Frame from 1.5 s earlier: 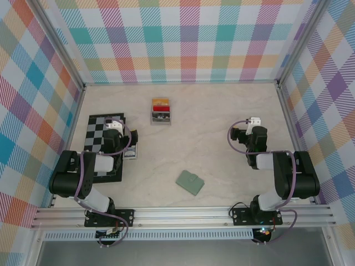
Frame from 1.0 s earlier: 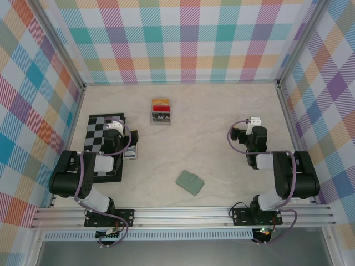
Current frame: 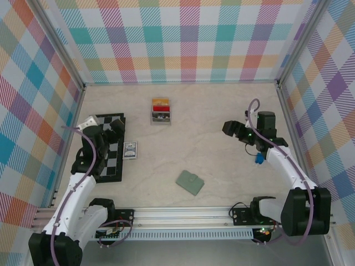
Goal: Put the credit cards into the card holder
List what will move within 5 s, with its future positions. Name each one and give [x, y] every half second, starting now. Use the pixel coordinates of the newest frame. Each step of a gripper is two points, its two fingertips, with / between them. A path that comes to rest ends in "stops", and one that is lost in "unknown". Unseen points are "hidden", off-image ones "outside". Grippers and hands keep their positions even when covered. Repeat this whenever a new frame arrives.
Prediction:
green card holder wallet: [190, 182] [190, 182] [190, 182] [188, 177] [193, 170] [195, 168] [195, 168] stops
robot's left gripper: [100, 132]/[117, 122] [133, 154]/[145, 143] [146, 166]/[160, 158] [155, 166]/[168, 160] [170, 165]/[180, 160] [180, 165]/[187, 161] [184, 167]/[190, 163] [188, 165]/[189, 164] [190, 162]/[191, 161] [190, 162]/[190, 162] [188, 165]/[188, 165]
robot's right gripper: [223, 126]/[234, 131] [195, 156]/[200, 158] [188, 177]/[191, 177] [188, 175]/[191, 176] [197, 162]/[201, 164] [199, 164]/[202, 165] [201, 169]/[204, 169] [201, 168]/[205, 169] [196, 165]/[202, 165] [198, 165]/[202, 165] [208, 163]/[210, 163]

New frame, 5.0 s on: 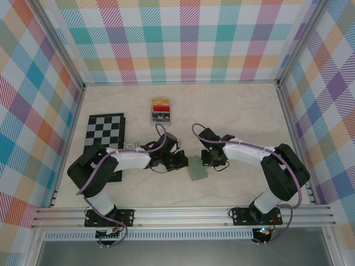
clear stand with cards: [161, 112] [161, 112] [161, 112] [161, 112] [161, 112] [161, 112] [165, 113] [184, 120] [202, 126] [213, 130] [204, 131]
gold credit card: [160, 102] [160, 102] [160, 102] [160, 102] [160, 102] [160, 102] [165, 103] [184, 110] [203, 116] [214, 120] [209, 122]
robot's left gripper: [188, 165]/[188, 165] [187, 166]/[187, 166] [181, 166]/[184, 165] [168, 154]/[177, 152] [142, 119]/[156, 110] [146, 107]/[158, 97] [155, 111]/[166, 100] [184, 114]/[196, 108] [201, 127]/[213, 123] [190, 127]/[203, 122] [169, 124]/[182, 117]
robot's right gripper: [207, 163]/[210, 163] [211, 165]/[215, 165] [210, 167]/[217, 167] [204, 155]/[213, 155] [194, 143]/[207, 145] [198, 138]/[213, 143] [202, 140]/[217, 146] [211, 144]/[225, 151] [219, 142]/[229, 151] [218, 124]/[226, 132] [200, 133]/[208, 139]

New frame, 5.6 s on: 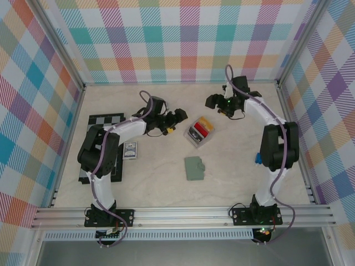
clear stand with cards: [200, 132] [198, 135] [198, 137] [200, 139] [201, 141] [202, 142] stops
gold credit card: [206, 123] [206, 127] [206, 131] [208, 134] [210, 136] [212, 138] stops
robot's left gripper: [176, 128]/[187, 119] [181, 133]/[192, 123] [184, 137]/[195, 128] [184, 140]/[195, 131] [187, 140]/[197, 132] [189, 145]/[200, 138] [185, 142]/[192, 139] [188, 144]/[195, 141] stops
robot's right gripper: [206, 106]/[218, 111] [200, 121]/[209, 127] [201, 126]/[209, 133] [203, 119]/[213, 125] [200, 124]/[208, 130] [208, 134]/[218, 140] [214, 134]/[226, 137] [210, 137]/[222, 138] [211, 139]/[222, 139] stops

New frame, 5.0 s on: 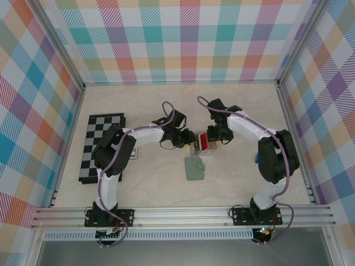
gold credit card: [214, 140] [214, 139] [215, 139] [215, 138] [214, 136] [213, 131] [210, 128] [204, 125] [205, 125] [206, 128] [200, 150]
robot's left gripper: [190, 144]/[195, 142] [190, 144]/[195, 142] [190, 144]/[195, 142] [190, 144]/[195, 142] [190, 144]/[195, 142] [188, 145]/[195, 142] [186, 133]/[197, 127] [199, 127]/[202, 124] [200, 124]/[200, 124] [200, 127]/[200, 127] [174, 144]/[182, 140]
robot's right gripper: [213, 139]/[222, 138] [214, 138]/[222, 137] [215, 138]/[220, 137] [215, 136]/[219, 136] [217, 134]/[218, 134] [214, 130]/[214, 130] [211, 129]/[211, 129] [207, 126]/[207, 126] [207, 124]/[209, 125] [208, 126]/[208, 126] [200, 151]/[200, 151]

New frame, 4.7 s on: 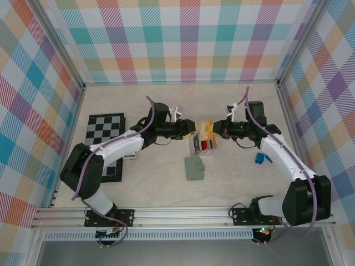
green card holder wallet: [194, 168] [194, 168] [198, 168] [201, 168] [201, 168] [200, 167] [199, 167] [198, 167] stops
gold credit card: [207, 130] [196, 163] [202, 164] [209, 165] [213, 167] [210, 166] [207, 160] [205, 158] [203, 158] [202, 158] [207, 162]
robot's left gripper: [194, 132]/[197, 129] [169, 150]/[177, 146] [172, 156]/[180, 152] [179, 160]/[188, 157] [186, 164]/[195, 162] [190, 167]/[200, 166] [188, 165]/[201, 162] [188, 164]/[201, 160] [191, 163]/[200, 159] [193, 159]/[194, 158] [185, 158]/[185, 158]
robot's right gripper: [209, 130]/[209, 130] [197, 162]/[197, 162] [202, 164]/[202, 164] [210, 163]/[210, 163] [215, 166]/[215, 166] [210, 164]/[210, 164] [207, 160]/[207, 160] [204, 158]/[204, 158] [203, 158]/[203, 158] [203, 158]/[203, 158] [206, 162]/[207, 162]

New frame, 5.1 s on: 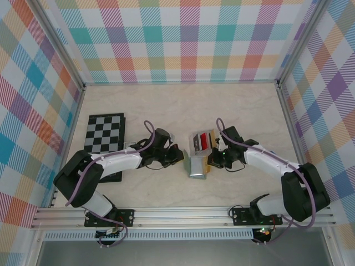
green card holder wallet: [195, 166] [190, 170] [189, 171] [190, 171] [190, 170] [191, 169] stops
gold credit card: [208, 165] [214, 168] [217, 168] [214, 167] [211, 166] [208, 164] [199, 165] [195, 166] stops
robot's left gripper: [184, 158]/[184, 158] [174, 165]/[174, 165] [172, 169]/[172, 169] [175, 168]/[175, 168] [175, 169]/[175, 169] [175, 169]/[175, 169] [178, 168]/[178, 168] [178, 168]/[179, 168] [171, 168]/[181, 164] [176, 169]/[180, 167] [176, 169]/[180, 168]
robot's right gripper: [208, 163]/[208, 163] [216, 166]/[216, 166] [219, 166]/[219, 166] [212, 159]/[212, 159] [210, 163]/[210, 163] [207, 163]/[207, 163] [200, 163]/[201, 163] [197, 167]/[197, 167] stops

